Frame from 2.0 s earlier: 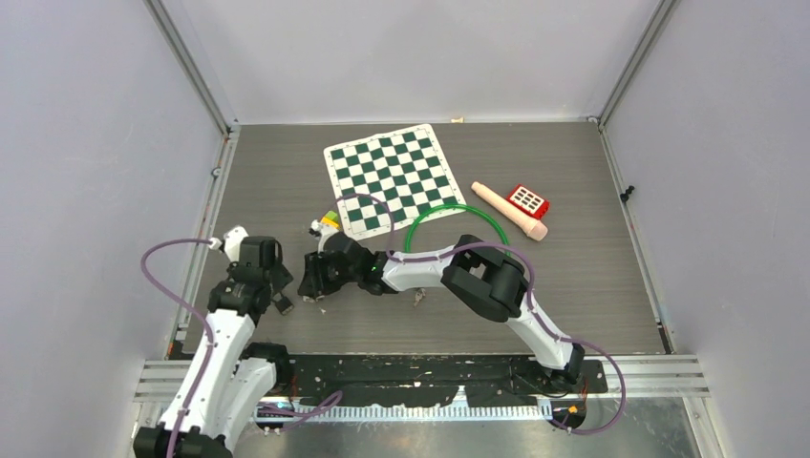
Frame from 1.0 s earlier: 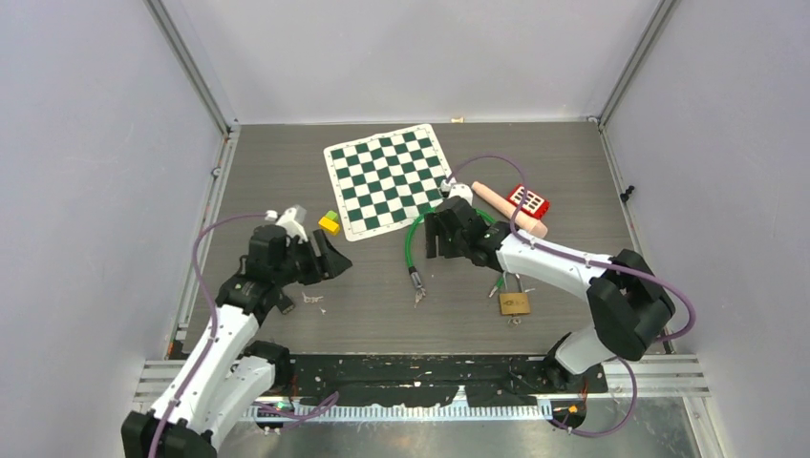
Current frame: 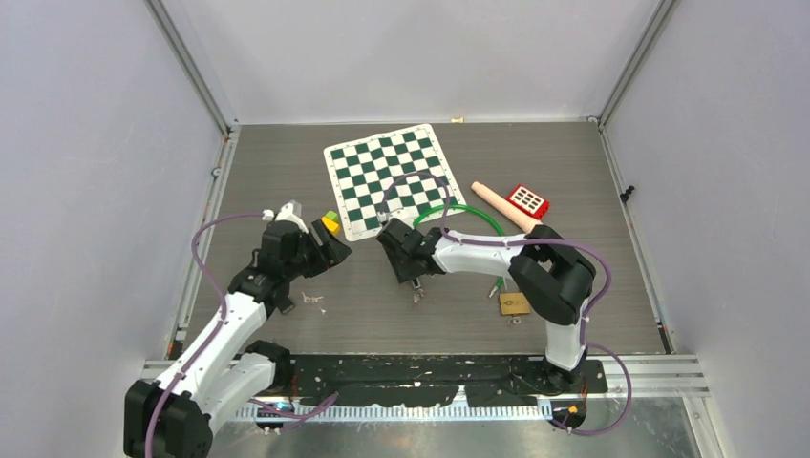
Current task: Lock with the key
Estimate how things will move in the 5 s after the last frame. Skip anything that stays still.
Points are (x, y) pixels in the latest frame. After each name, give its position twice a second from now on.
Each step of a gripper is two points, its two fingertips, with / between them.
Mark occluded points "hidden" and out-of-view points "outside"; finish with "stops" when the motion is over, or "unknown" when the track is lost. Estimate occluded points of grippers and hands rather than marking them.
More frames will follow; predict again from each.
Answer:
green cable lock: (457, 248) (455, 245) (452, 242) (446, 240) (439, 238) (421, 239) (414, 229) (409, 220) (407, 216) (403, 213) (402, 211)
small silver cable lock keys: (419, 297) (419, 292) (419, 291) (413, 293) (407, 296) (389, 290) (388, 284) (387, 278) stops
robot's left gripper: (328, 258)/(348, 249) (352, 253)/(370, 244) (389, 246)/(402, 240) (413, 252)/(414, 252) (408, 249)/(410, 249) (393, 247)/(395, 248) (388, 251)/(389, 252) (383, 232)/(385, 233) (379, 231)/(381, 232) stops
robot's right gripper: (403, 274)/(415, 268) (416, 271)/(421, 269) (404, 265)/(409, 263) (403, 266)/(407, 264) (417, 255)/(441, 247) (458, 252)/(485, 253) (435, 257)/(457, 259) (424, 250)/(440, 253) (422, 241)/(437, 243) (423, 238)/(435, 240) (423, 243)/(426, 243)

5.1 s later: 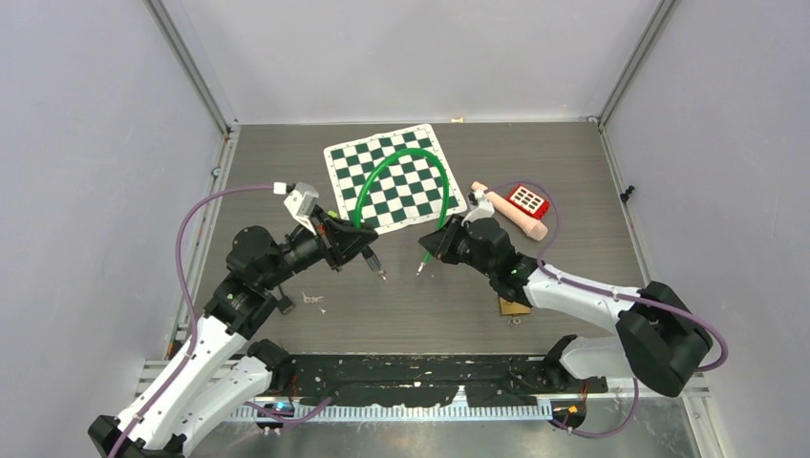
green cable lock: (401, 210) (405, 205) (403, 222) (407, 224) (398, 211) (392, 202) (387, 192) (379, 184) (378, 185) (383, 188) (385, 189)
small silver cable lock keys: (383, 276) (395, 276) (397, 287) (400, 285) (400, 274) (396, 268) (395, 259) (387, 256) stops
robot's left gripper: (375, 230)/(377, 232) (385, 234)/(386, 236) (385, 253)/(385, 256) (384, 252)/(384, 256) (379, 239)/(379, 242) (376, 233)/(376, 236) (369, 218)/(370, 220) (367, 212)/(368, 215) (365, 212)/(367, 214) (367, 220)/(368, 223) (364, 219)/(366, 221)
robot's right gripper: (422, 241)/(425, 241) (417, 224)/(420, 225) (401, 218)/(404, 216) (410, 208)/(413, 206) (397, 211)/(399, 210) (389, 208)/(391, 207) (388, 209)/(391, 209) (380, 206)/(383, 206) (378, 207)/(382, 208) (373, 219)/(382, 219) (379, 227)/(400, 223)

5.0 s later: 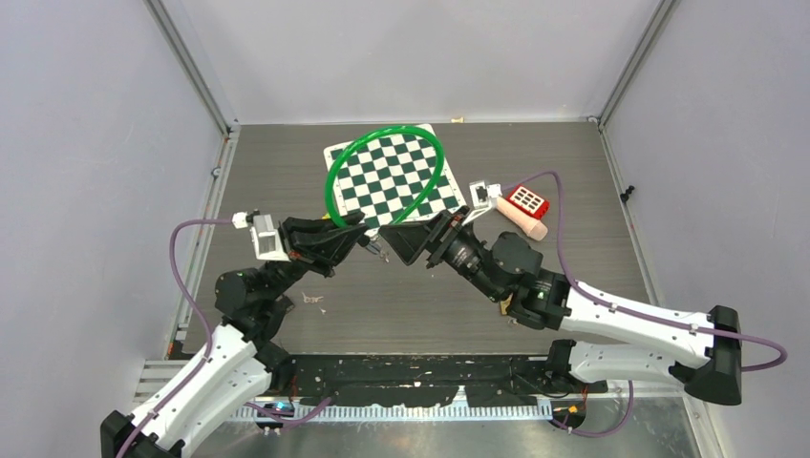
green cable lock: (385, 189) (367, 180) (368, 190) (374, 192) (372, 194) (374, 194) (370, 186) (366, 175) (360, 172) (364, 174) (372, 176)
small silver cable lock keys: (385, 257) (379, 259) (377, 273) (375, 272) (374, 273) (371, 273) (368, 263) stops
robot's left gripper: (364, 219)/(365, 221) (353, 214)/(354, 217) (351, 225)/(352, 227) (355, 227)/(356, 230) (354, 228)/(354, 231) (355, 226)/(356, 229) (348, 212)/(348, 215) (347, 208)/(348, 209) (342, 208)/(343, 210) (343, 210)/(344, 212) (353, 210)/(353, 212)
robot's right gripper: (381, 228)/(402, 223) (399, 252)/(417, 236) (379, 270)/(383, 249) (373, 278)/(370, 262) (374, 282)/(370, 265) (370, 275)/(369, 271) (364, 260)/(366, 256) (368, 249)/(371, 246) (365, 254)/(378, 239) (364, 273)/(377, 248) (365, 262)/(373, 246)

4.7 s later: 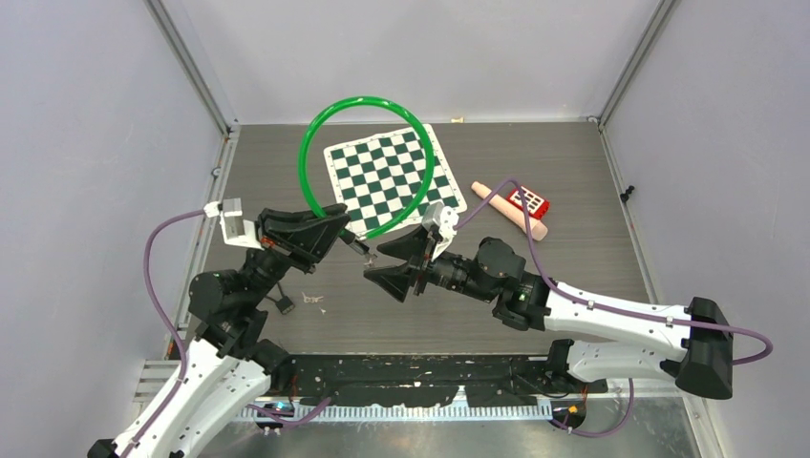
green cable lock: (366, 175) (376, 177) (393, 184) (381, 177) (356, 164) (363, 195) (377, 248) (377, 253) (375, 266) stops
small silver cable lock keys: (371, 258) (370, 261) (377, 269) (381, 282) (382, 292) (393, 268) (392, 265) (378, 261) (367, 261) hidden hidden
robot's left gripper: (348, 209)/(349, 211) (354, 210)/(355, 212) (364, 214)/(366, 215) (368, 216)/(369, 218) (337, 193)/(339, 194) (345, 219)/(347, 219) (360, 262)/(361, 262) (363, 261)/(364, 261) (353, 279)/(360, 275) (327, 280)/(346, 268) (317, 266)/(341, 253)
robot's right gripper: (365, 272)/(377, 247) (366, 258)/(370, 250) (377, 264)/(378, 263) (380, 272)/(380, 270) (382, 294)/(383, 293) (396, 266)/(397, 265) (395, 266)/(396, 265) (383, 271)/(384, 270) (366, 263)/(367, 263) (367, 268)/(369, 267) (385, 258)/(407, 255)

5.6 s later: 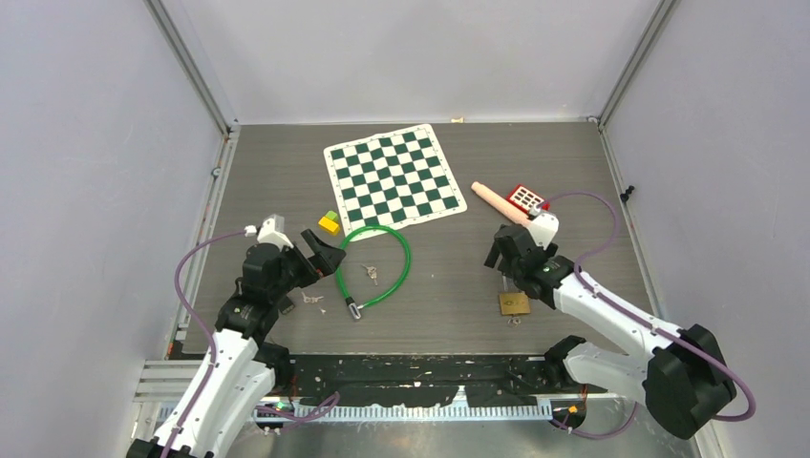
brass padlock: (514, 297) (514, 297) (514, 297) (513, 296) (510, 292) (484, 280) stops
robot's left gripper: (315, 264)/(342, 251) (315, 263)/(343, 250) (315, 263)/(342, 250) (315, 263)/(342, 250) (320, 260)/(347, 250) (346, 256)/(368, 257) (354, 255)/(375, 261) (350, 255)/(373, 261) stops
robot's right gripper: (495, 256)/(526, 267) (502, 275)/(518, 282) (500, 271)/(507, 275) (498, 276)/(506, 279) (496, 271)/(497, 271) (486, 245)/(487, 245) (468, 263)/(497, 267) (460, 281)/(492, 273) (462, 284)/(494, 272) stops

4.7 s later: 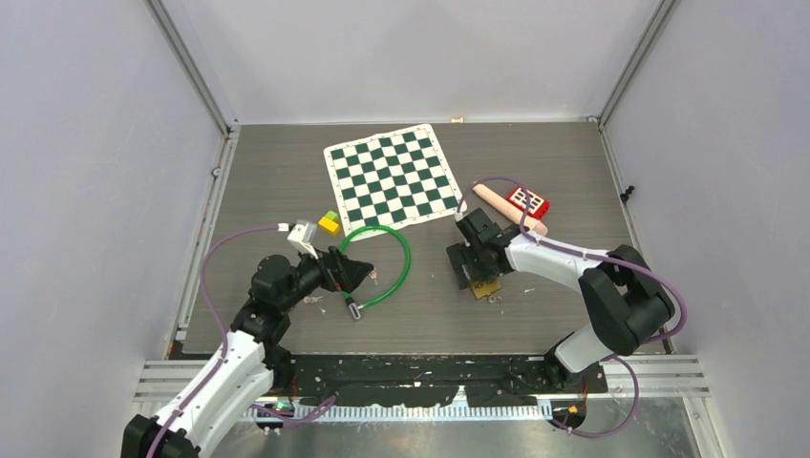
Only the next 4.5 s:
brass padlock: (482, 281) (478, 283) (442, 254) (435, 239) (429, 235) (428, 230) (424, 234) (411, 244) (408, 267) (406, 280)
robot's left gripper: (347, 258)/(371, 264) (348, 259)/(372, 265) (366, 257)/(388, 266) (389, 233)/(413, 253) (413, 229)/(435, 247) (425, 233)/(434, 239) (424, 236)/(427, 239) (405, 245)/(407, 249) (404, 272)/(405, 277) (404, 283)/(404, 288)
robot's right gripper: (464, 284)/(494, 274) (464, 284)/(489, 278) (432, 254)/(454, 257) (427, 227)/(442, 240) (423, 228)/(435, 245) (424, 224)/(433, 242) (427, 219)/(440, 240) (453, 217)/(479, 217) (427, 274)/(434, 253) (422, 275)/(423, 273)

